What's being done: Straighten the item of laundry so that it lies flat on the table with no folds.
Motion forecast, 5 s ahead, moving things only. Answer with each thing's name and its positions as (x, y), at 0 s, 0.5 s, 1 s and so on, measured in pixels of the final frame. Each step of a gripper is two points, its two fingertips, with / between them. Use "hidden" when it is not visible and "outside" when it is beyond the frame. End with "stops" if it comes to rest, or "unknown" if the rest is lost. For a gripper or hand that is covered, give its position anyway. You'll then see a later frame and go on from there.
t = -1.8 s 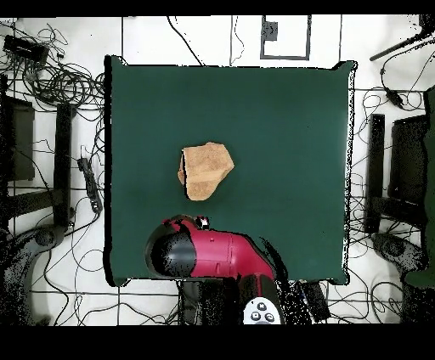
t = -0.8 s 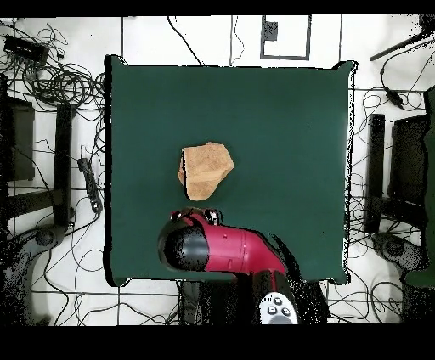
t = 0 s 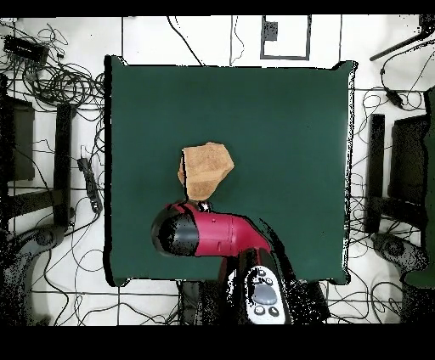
gripper: (188, 207)/(202, 206) (183, 200)/(197, 198) (184, 194)/(197, 192) (187, 190)/(200, 188) (188, 188)/(202, 186) (189, 187)/(202, 186) (190, 188)/(202, 187) (192, 185)/(200, 184) (197, 183)/(197, 183) (197, 182)/(197, 182) (198, 175)/(198, 175)

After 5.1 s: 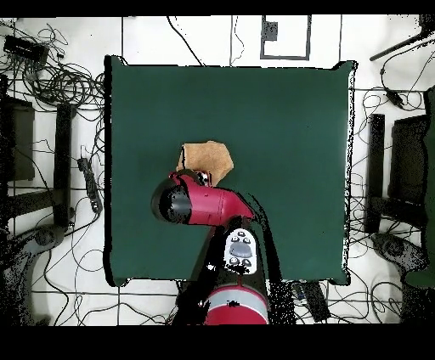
gripper: (198, 173)/(198, 173) (198, 169)/(198, 169) (198, 169)/(198, 169) (198, 169)/(198, 169) (191, 169)/(204, 169) (191, 168)/(205, 168) (190, 166)/(204, 168) (188, 165)/(202, 166) (178, 162)/(193, 163) (172, 156)/(187, 156) (168, 160)/(182, 159)

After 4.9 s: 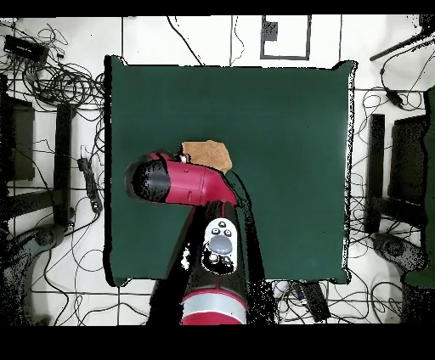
gripper: (168, 158)/(183, 158) (169, 162)/(182, 162) (179, 158)/(193, 157) (188, 154)/(202, 154) (188, 155)/(202, 154) (191, 154)/(204, 154) (190, 151)/(203, 151) (181, 147)/(195, 148) (180, 142)/(194, 143) (176, 147)/(191, 148) (177, 151)/(191, 152)

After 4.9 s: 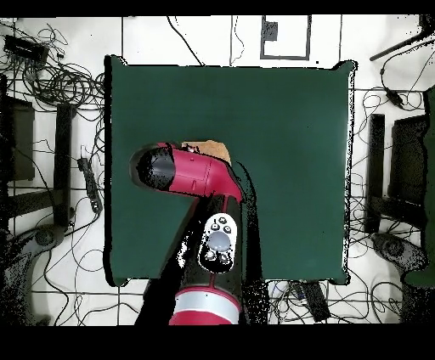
gripper: (177, 151)/(191, 152) (180, 158)/(193, 158) (183, 164)/(196, 165) (185, 167)/(192, 168) (189, 168)/(189, 168) (189, 167)/(189, 167) (187, 159)/(187, 159) (186, 155)/(186, 155) (186, 155)/(186, 155) (184, 154)/(184, 154) (181, 154)/(181, 154)

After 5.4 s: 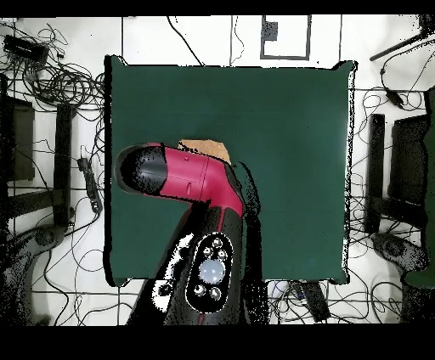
gripper: (180, 155)/(183, 155) (174, 155)/(189, 156) (175, 157)/(190, 158) (178, 159)/(192, 159) (179, 158)/(193, 158) (182, 165)/(196, 165) (184, 170)/(197, 170) (187, 171)/(195, 171) (191, 170)/(191, 170) (190, 166)/(190, 166) (187, 159)/(187, 159)

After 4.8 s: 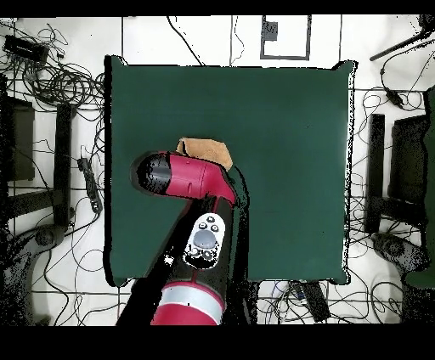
tan towel: (201, 165) (199, 164) (197, 164) (195, 164) (191, 164) (188, 163) (183, 150) (176, 135) (174, 128) (179, 124) (206, 127)
gripper: (189, 163)/(189, 163) (187, 158)/(187, 158) (186, 156)/(186, 156) (187, 156)/(187, 156) (182, 160)/(182, 160) (182, 162)/(182, 162) (181, 155)/(181, 155) (174, 129)/(174, 129) (179, 118)/(179, 118) (186, 107)/(186, 107) (212, 111)/(212, 111)

